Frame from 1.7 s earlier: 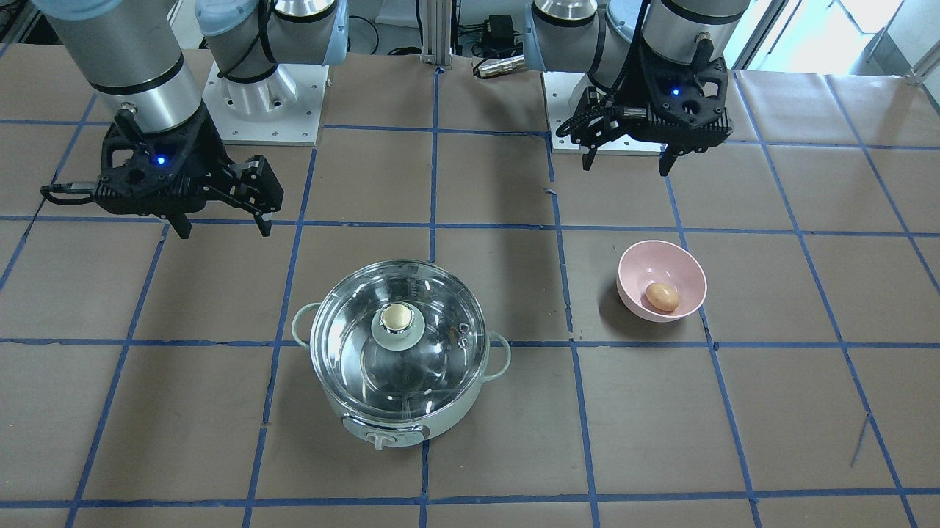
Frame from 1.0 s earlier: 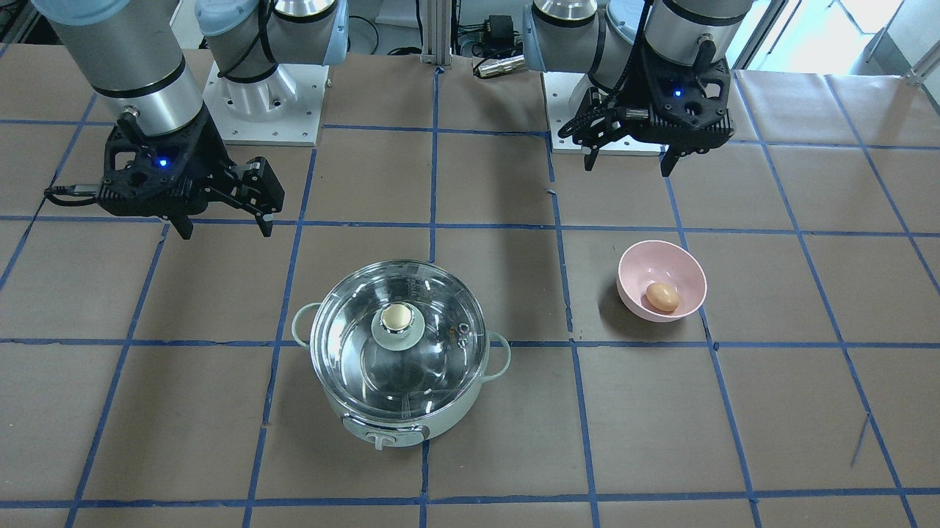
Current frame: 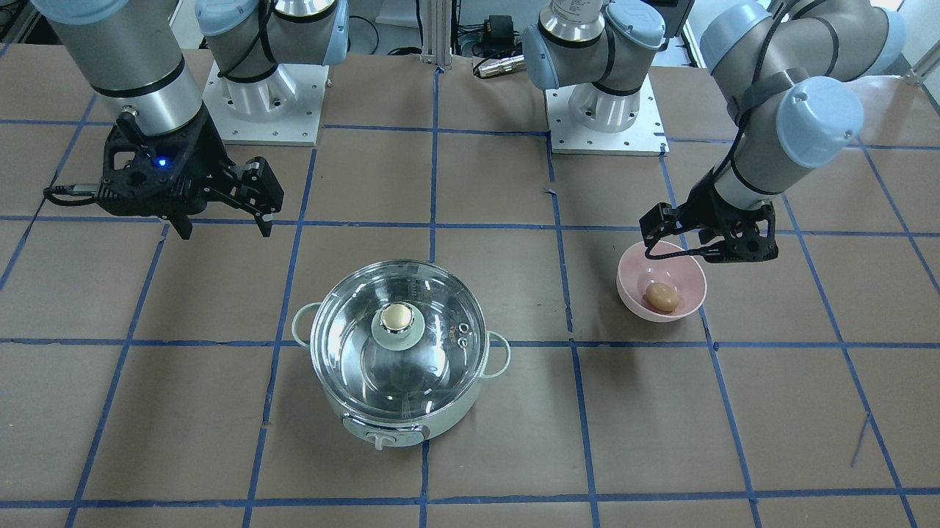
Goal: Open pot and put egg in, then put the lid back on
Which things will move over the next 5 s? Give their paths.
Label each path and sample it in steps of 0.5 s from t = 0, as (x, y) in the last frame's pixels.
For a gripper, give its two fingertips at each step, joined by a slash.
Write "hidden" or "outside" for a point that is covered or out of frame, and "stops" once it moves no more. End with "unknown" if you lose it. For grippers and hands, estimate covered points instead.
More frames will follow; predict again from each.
robot's left gripper: (698, 239)/(647, 241) (704, 258)/(658, 263) (688, 259)/(643, 270) (686, 267)/(640, 278) (682, 274)/(636, 283) (679, 279)/(633, 285) (679, 282)/(632, 286) (682, 289)/(635, 293) (680, 292)/(634, 296) stops

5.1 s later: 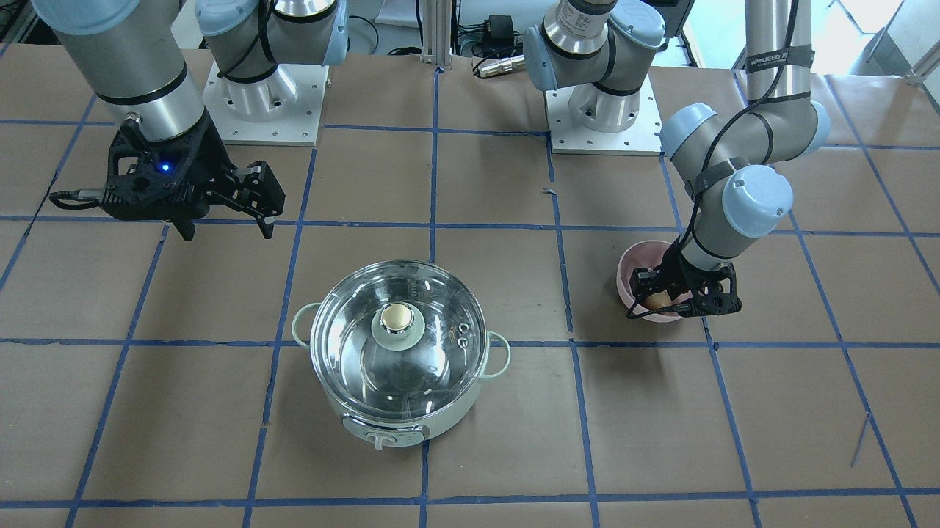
brown egg: (660, 299) (660, 299) (660, 299) (657, 293) (654, 283) (645, 270) (626, 250) (607, 231) (601, 223) (599, 220) (590, 222)
robot's left gripper: (670, 295)/(635, 298) (662, 297)/(639, 299) (663, 297)/(640, 299) (667, 295)/(643, 297) (671, 274)/(645, 276) (655, 270)/(627, 271) (638, 262)/(606, 260) (617, 230)/(583, 225) (615, 216)/(581, 211) stops
robot's right gripper: (267, 236)/(194, 237) (267, 236)/(194, 237) (268, 236)/(195, 237) (268, 236)/(196, 237) (269, 236)/(196, 237) (293, 248)/(222, 245) (376, 290)/(308, 290) (418, 309)/(352, 310) (425, 321)/(361, 322) (429, 325)/(379, 326) (409, 326)/(373, 326)

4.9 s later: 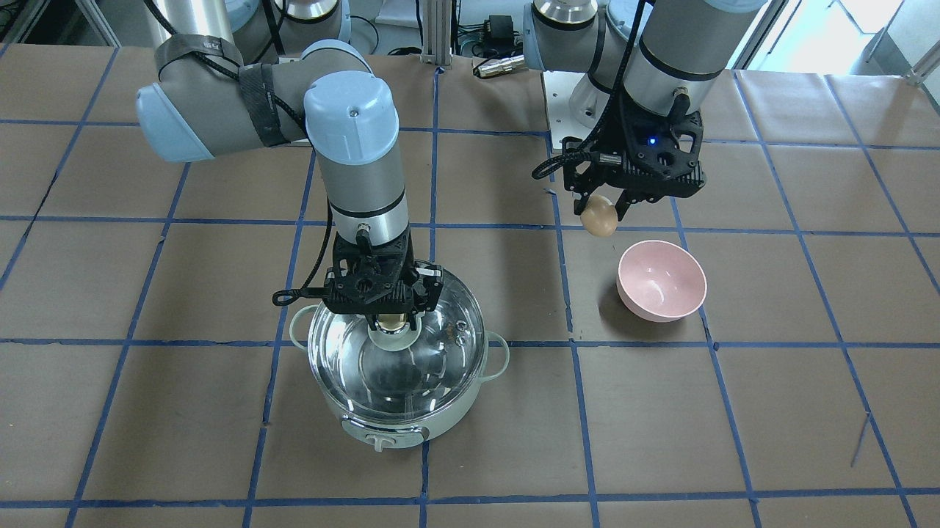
glass pot lid: (398, 339) (312, 321) (226, 302) (148, 286) (150, 285) (176, 286) (203, 287) (252, 293) (343, 309) (385, 322) (391, 332)
brown egg: (598, 217) (545, 253) (491, 289) (442, 322) (426, 335) (433, 341) (442, 346) stops
robot's left gripper: (613, 216)/(578, 211) (611, 218)/(577, 213) (553, 258)/(519, 254) (456, 319)/(424, 315) (440, 334)/(408, 329) (463, 318)/(409, 303) (553, 259)/(489, 245) (621, 200)/(554, 191) (633, 196)/(565, 186) stops
robot's right gripper: (411, 327)/(375, 327) (368, 312)/(330, 311) (233, 286)/(191, 283) (158, 269)/(115, 266) (157, 269)/(115, 266) (158, 269)/(116, 266) (171, 268)/(128, 266) (268, 276)/(228, 277) (366, 293)/(329, 292) (407, 309)/(372, 308) (405, 317)/(369, 317)

